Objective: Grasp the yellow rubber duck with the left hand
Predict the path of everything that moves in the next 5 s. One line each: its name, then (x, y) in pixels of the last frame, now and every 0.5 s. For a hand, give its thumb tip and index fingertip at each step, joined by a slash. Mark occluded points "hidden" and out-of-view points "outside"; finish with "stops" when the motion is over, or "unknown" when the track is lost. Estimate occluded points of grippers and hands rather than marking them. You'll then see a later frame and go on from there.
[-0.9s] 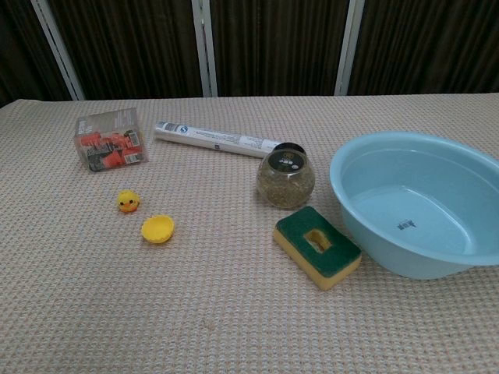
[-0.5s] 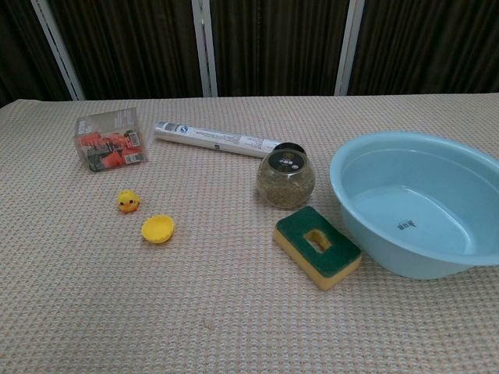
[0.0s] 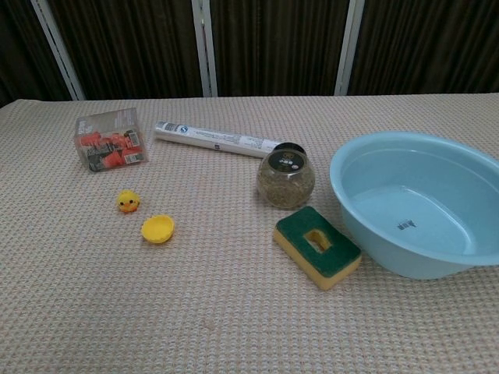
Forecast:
yellow rubber duck: (128, 201) (128, 201) (128, 201) (128, 201) (128, 201) (130, 202) (142, 187) (156, 209) (156, 217) (156, 222) (157, 225)
robot hand: outside outside (62, 179)/(76, 139) (109, 203)/(112, 178) (122, 212)/(125, 189) (129, 212)/(131, 192) (141, 198)/(144, 177) (153, 220)/(159, 199) (152, 228)/(159, 207) (149, 220)/(157, 198) (147, 210)/(157, 188)

